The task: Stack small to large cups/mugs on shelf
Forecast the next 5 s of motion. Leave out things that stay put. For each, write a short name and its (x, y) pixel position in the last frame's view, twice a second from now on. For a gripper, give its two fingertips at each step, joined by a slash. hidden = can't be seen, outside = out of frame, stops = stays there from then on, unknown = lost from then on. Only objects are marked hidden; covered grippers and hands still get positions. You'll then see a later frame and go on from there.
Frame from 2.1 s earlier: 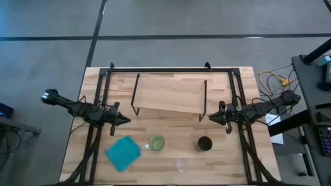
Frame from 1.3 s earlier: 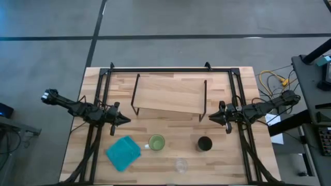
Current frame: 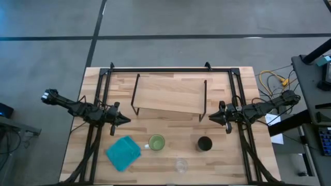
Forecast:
robot's left gripper: (130, 122)/(130, 122) (130, 122)/(130, 122) (131, 119)/(131, 119) (130, 115)/(130, 115) (126, 109)/(126, 109) (145, 113)/(145, 113) (167, 117)/(167, 117) (176, 130)/(176, 130) (182, 135)/(182, 138) (185, 151)/(184, 155) (186, 159)/(185, 163)
robot's right gripper: (209, 118)/(209, 117) (209, 117)/(209, 116) (209, 113)/(209, 111) (216, 105)/(215, 104) (222, 97)/(222, 95) (216, 101)/(216, 99) (211, 103)/(211, 101) (210, 112)/(209, 108) stops

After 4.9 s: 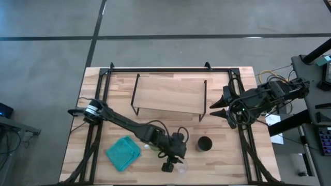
clear plastic cup: (181, 165) (181, 165) (181, 165) (181, 165) (181, 165) (181, 165) (180, 162) (174, 144) (154, 103) (150, 94) (151, 95)
robot's left gripper: (184, 159)/(183, 163) (186, 158)/(186, 161) (187, 161)/(187, 164) (185, 158)/(185, 161) (183, 157)/(183, 160) (183, 157)/(183, 160) (184, 157)/(184, 158) (178, 136)/(178, 136) (155, 92)/(155, 92) (149, 84)/(149, 84) (151, 85)/(151, 85)

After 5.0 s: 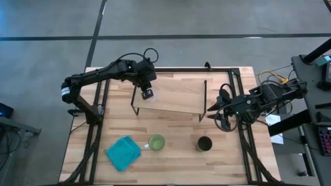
robot's left gripper: (151, 85)/(151, 85) (150, 84)/(151, 85) (150, 81)/(151, 84) (148, 76)/(149, 79) (145, 74)/(146, 77) stops
robot's right gripper: (207, 117)/(207, 111) (205, 118)/(205, 112) (205, 118)/(205, 112) (202, 125)/(201, 120) (184, 139)/(183, 133) (173, 150)/(170, 145) (165, 155)/(162, 151) (160, 157)/(157, 153) (160, 150)/(157, 146) (162, 148)/(160, 144) (165, 147)/(162, 144)

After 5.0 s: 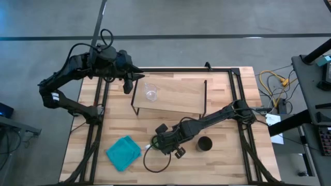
green mug: (157, 143) (157, 141) (154, 136) (163, 116) (169, 103) (172, 95) hidden hidden hidden hidden hidden
robot's right gripper: (165, 147)/(162, 144) (162, 147)/(162, 146) (156, 146)/(156, 146) (165, 124)/(165, 124) (170, 102)/(170, 102) (170, 101)/(170, 101) (170, 100)/(170, 100) (169, 98)/(169, 98) stops

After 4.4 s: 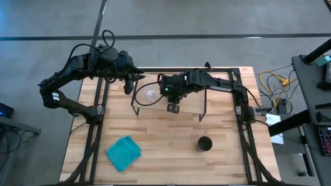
black cup: (204, 144) (204, 144) (204, 144) (204, 144) hidden hidden hidden hidden hidden (189, 115) (188, 102)
robot's right gripper: (169, 99)/(169, 96) (170, 99)/(170, 96) (188, 117)/(188, 114) (201, 136)/(201, 133) (207, 144)/(208, 141) (200, 154)/(201, 151) (202, 153)/(202, 150) (203, 151)/(204, 149) (205, 148)/(205, 148) (197, 125)/(197, 125) (193, 108)/(193, 108)

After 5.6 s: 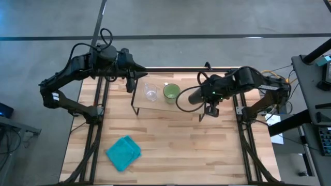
robot's left gripper: (147, 69)/(148, 73) (147, 70)/(148, 73) (171, 71)/(171, 75) (181, 78)/(182, 81) (185, 81)/(186, 84) (186, 82)/(186, 85) (188, 87)/(189, 90) (189, 87)/(190, 90) (190, 89)/(191, 92) (190, 89)/(191, 92) (188, 86)/(189, 89)
robot's right gripper: (203, 100)/(203, 100) (204, 100)/(204, 100) (204, 100)/(204, 100) (201, 99)/(201, 99) (197, 101)/(197, 101) (197, 98)/(197, 98) stops

